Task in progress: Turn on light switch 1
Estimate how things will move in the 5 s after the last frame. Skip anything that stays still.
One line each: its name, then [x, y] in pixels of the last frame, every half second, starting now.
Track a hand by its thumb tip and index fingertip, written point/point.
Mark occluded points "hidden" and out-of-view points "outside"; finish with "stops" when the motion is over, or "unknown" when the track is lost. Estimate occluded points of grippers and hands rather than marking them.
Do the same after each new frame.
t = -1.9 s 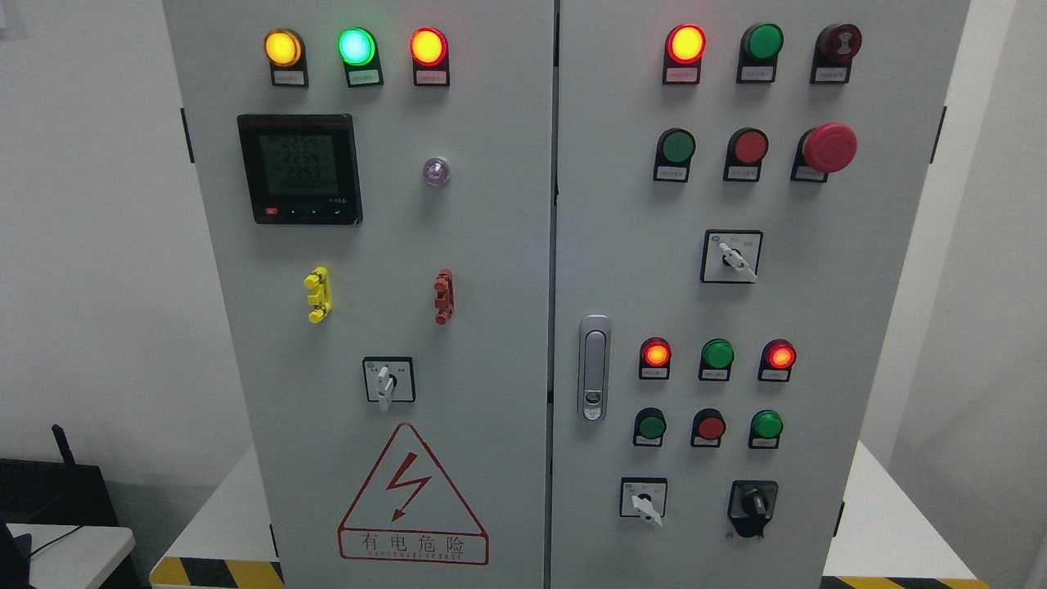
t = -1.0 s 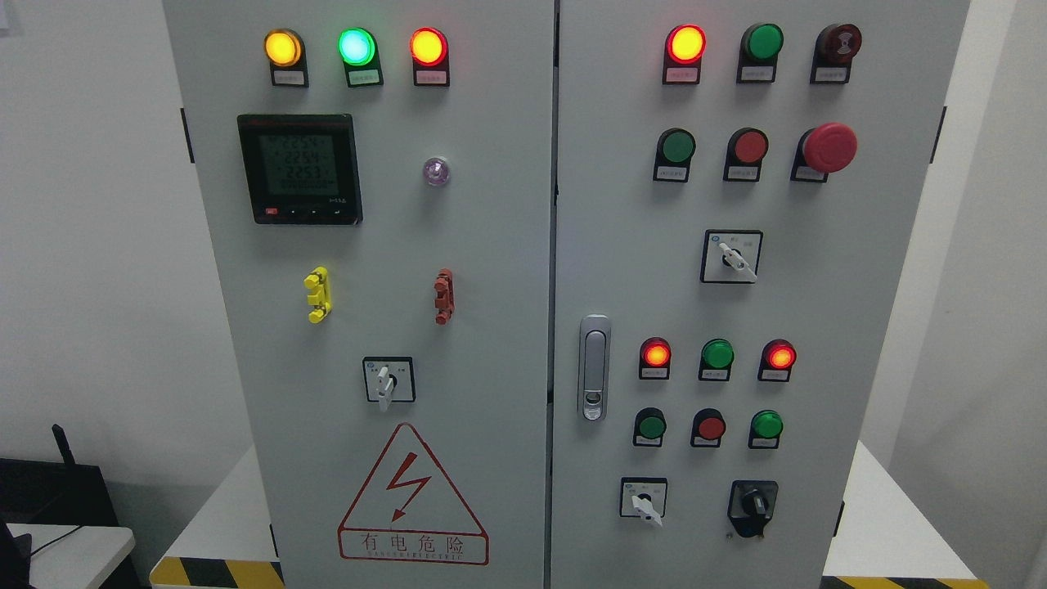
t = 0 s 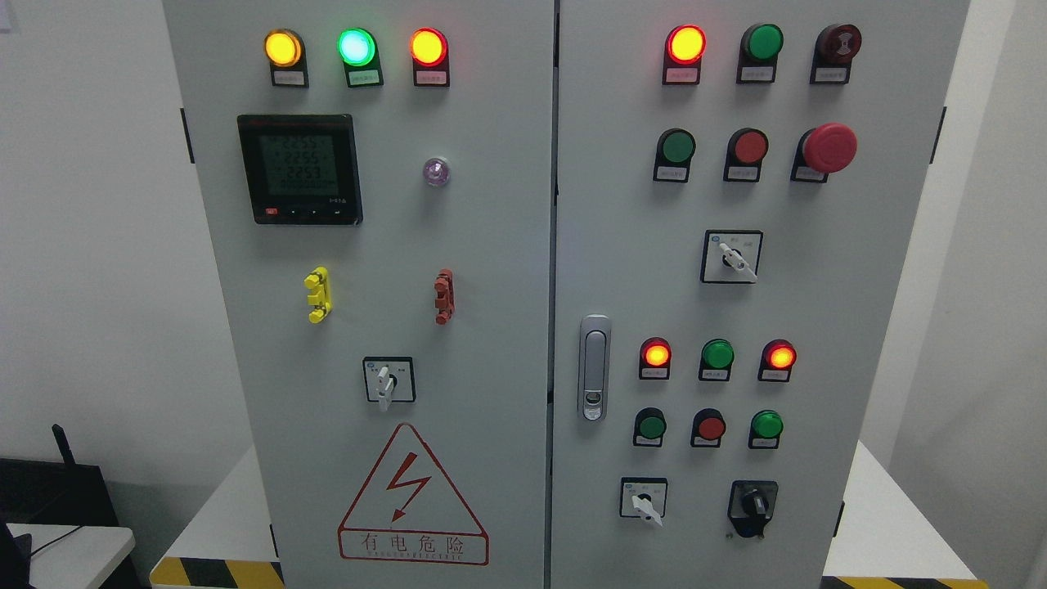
grey five-fingered robot hand: outside outside outside outside outside outside outside [381, 587]/[344, 569] [405, 559]/[367, 544] [430, 530]/[393, 518] [438, 508]/[403, 500]

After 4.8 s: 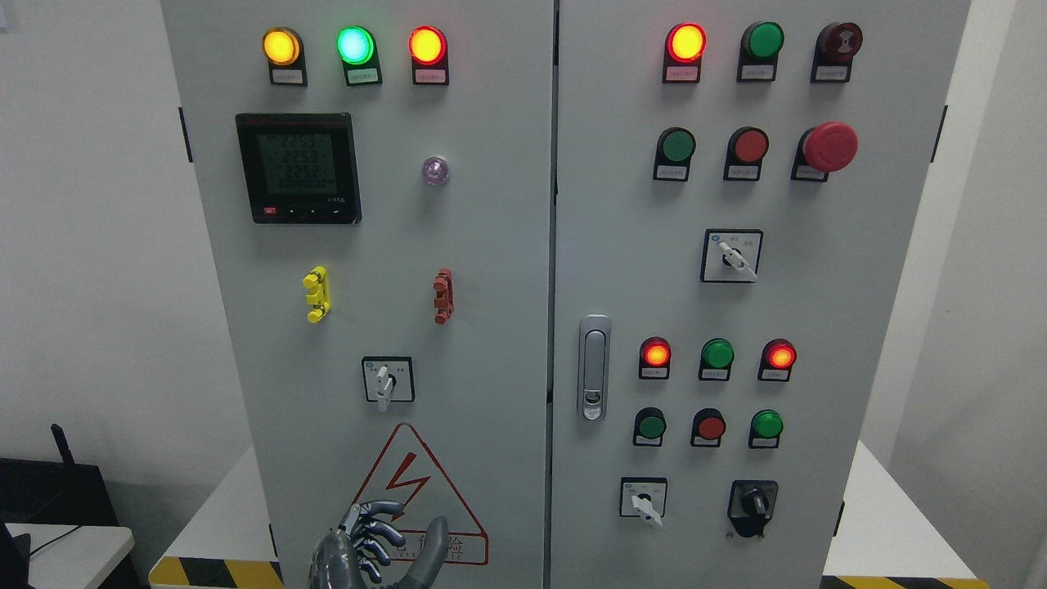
grey five-fingered robot hand: [440, 519]/[404, 509] [436, 491]/[400, 484] [429, 462]/[394, 459] [418, 439]/[381, 438] [412, 425]/[377, 425] [406, 410]/[376, 413] [404, 398]/[376, 403] [406, 392]/[377, 397] [407, 389]/[378, 395] stops

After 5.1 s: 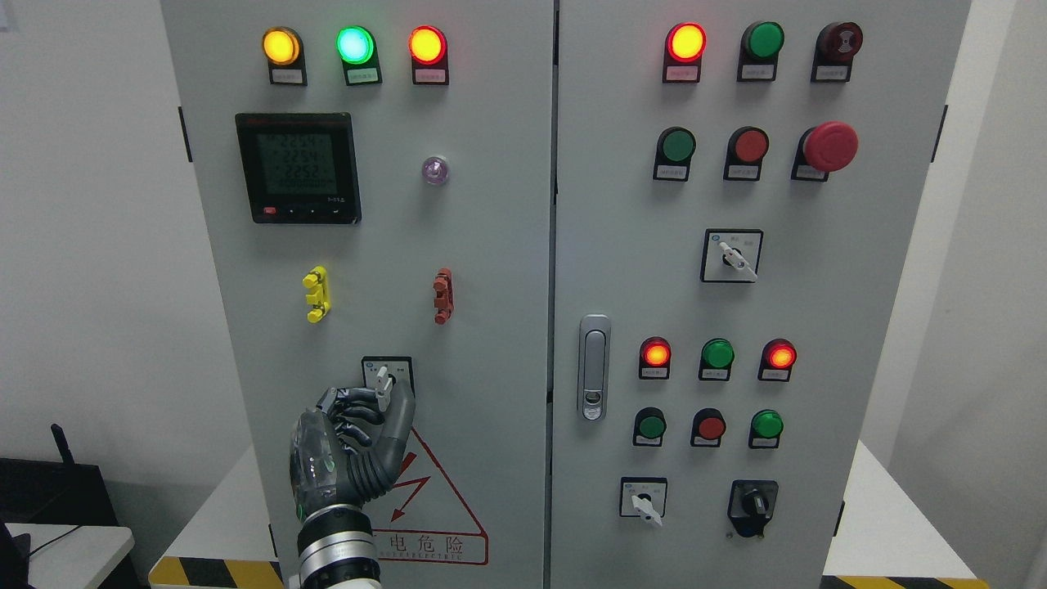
grey five-fingered robot hand: [404, 381]/[380, 393] [403, 380]/[380, 393] [401, 378]/[380, 393] [391, 375]/[380, 393] [389, 375]/[380, 394] [389, 375]/[380, 394] [391, 372]/[380, 394] [395, 371]/[381, 394] [399, 370]/[383, 394] [391, 369]/[383, 394] [389, 367]/[383, 393]

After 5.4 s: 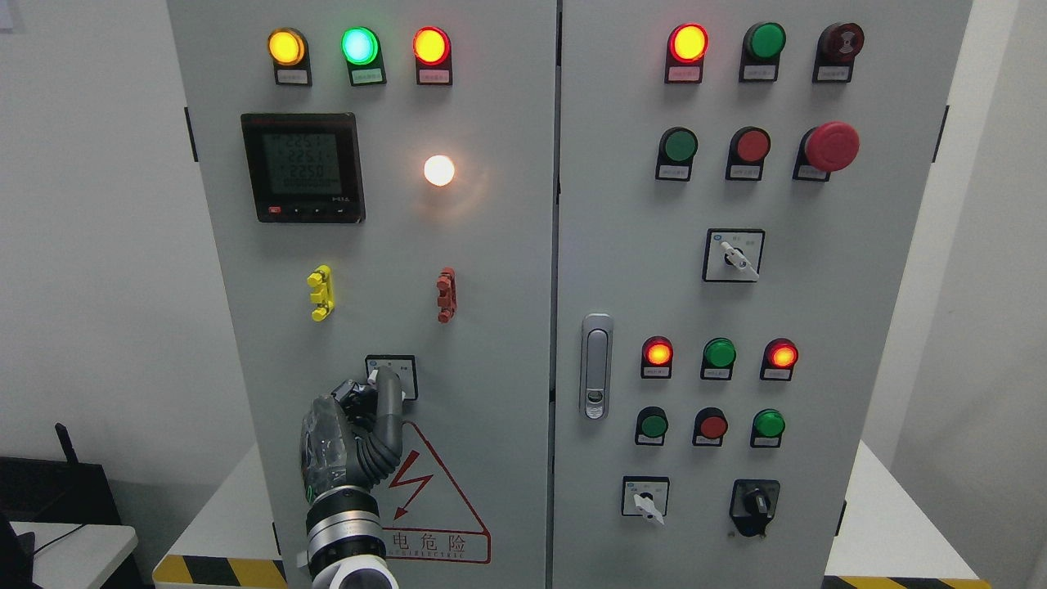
grey five-fingered robot hand: [386, 368]/[384, 393] [392, 362]/[384, 394] [396, 358]/[382, 394] [394, 362]/[381, 394] [392, 365]/[379, 395] [391, 379]/[378, 401] [398, 398]/[387, 407] [385, 475]/[388, 454] outside outside outside

